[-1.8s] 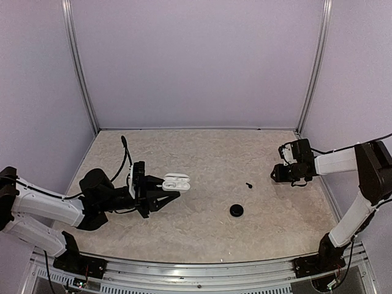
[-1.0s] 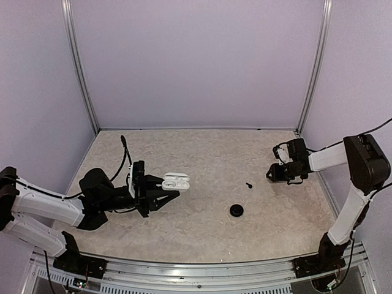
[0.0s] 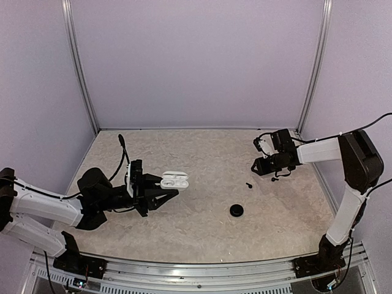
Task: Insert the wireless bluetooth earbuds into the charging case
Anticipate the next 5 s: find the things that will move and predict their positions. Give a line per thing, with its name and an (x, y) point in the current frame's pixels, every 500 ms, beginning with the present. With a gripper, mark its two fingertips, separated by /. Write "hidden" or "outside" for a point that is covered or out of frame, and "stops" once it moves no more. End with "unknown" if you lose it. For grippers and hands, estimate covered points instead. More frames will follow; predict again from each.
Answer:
white earbud: hidden hidden (265, 170) (265, 170) (264, 171) (242, 176) (220, 181) (206, 193) (200, 208) stops
robot's right gripper: (252, 169)/(258, 168) (269, 163)/(275, 162) (265, 163)/(269, 161) (264, 168)/(268, 166) (265, 170)/(268, 169) (264, 174)/(265, 173) (232, 169)/(233, 168) (202, 206)/(203, 205) (202, 210)/(206, 208) (201, 189)/(203, 186) (201, 201)/(202, 198)

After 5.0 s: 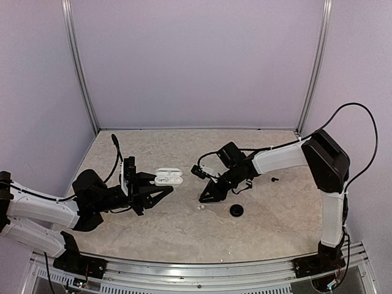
white earbud: (201, 207) (201, 207) (201, 208) (202, 209) (206, 210) (210, 204) (209, 203) hidden hidden hidden hidden
robot's right gripper: (201, 201)/(202, 198) (201, 203)/(203, 200) (201, 206)/(202, 203) (200, 207)/(201, 206) (206, 205)/(206, 205) (214, 196)/(214, 196) (201, 190)/(204, 187) (204, 206)/(207, 203) (204, 206)/(208, 203) (207, 203)/(210, 200) (214, 200)/(215, 199)

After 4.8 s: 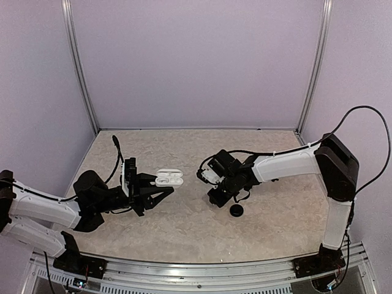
white charging case: (170, 178) (169, 178) (170, 182) (172, 186) (173, 187) (175, 187) (176, 189) (176, 190) (176, 190) (174, 188) (170, 185)
white earbud: hidden hidden (208, 165) (201, 172) (187, 188) (181, 192) (181, 193) (181, 194) (181, 194) (187, 184) (202, 172)
robot's left gripper: (171, 181)/(172, 188) (171, 180)/(172, 187) (171, 184)/(171, 191) (174, 190)/(173, 198) (176, 190)/(175, 198) (177, 190)/(177, 197) (178, 192)/(178, 199) (178, 193)/(178, 201) (178, 193)/(178, 201) (177, 190)/(177, 197) (171, 187)/(171, 195)
robot's right gripper: (212, 201)/(214, 199) (216, 192)/(217, 191) (213, 169)/(213, 168) (204, 169)/(204, 168) (188, 190)/(188, 189) (183, 190)/(183, 189) (183, 191)/(183, 191) (184, 195)/(184, 192) (184, 195)/(184, 190) (186, 187)/(186, 186) (205, 171)/(206, 170)

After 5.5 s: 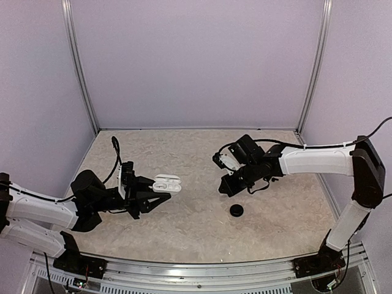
white earbud: (219, 192) (220, 196) (220, 198) (217, 200) (217, 200) (217, 200) hidden hidden (216, 192) stops
robot's right gripper: (221, 190)/(221, 190) (220, 195)/(223, 194) (220, 196)/(222, 195) (212, 192)/(215, 190) (223, 193)/(227, 187) (220, 203)/(228, 192) (215, 201)/(223, 190) (211, 192)/(219, 184) (219, 179)/(223, 175) (217, 185)/(221, 181) (215, 191)/(217, 188)

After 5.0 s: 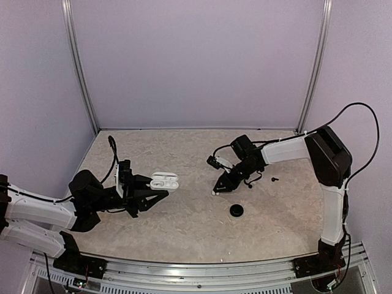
white earbud: (216, 193) (214, 195) (214, 197) (209, 189) (196, 175) (182, 180) (176, 185) stops
robot's right gripper: (215, 191)/(218, 188) (214, 194)/(217, 190) (213, 197)/(214, 196) (214, 177)/(214, 177) (202, 167)/(202, 166) (185, 178)/(185, 177) (178, 187)/(178, 186) (178, 186)/(178, 185) (178, 186)/(178, 186) (177, 189)/(177, 183) (180, 184)/(180, 180)

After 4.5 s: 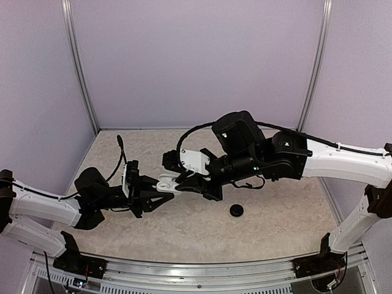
robot's right gripper: (177, 189)/(177, 183) (180, 184)/(180, 180) (179, 187)/(179, 184) (183, 191)/(184, 167) (181, 195)/(182, 171) (181, 197)/(180, 181) (182, 195)/(181, 184) (180, 190)/(181, 174) (182, 178)/(184, 165) (183, 173)/(184, 164) (171, 182)/(171, 176)

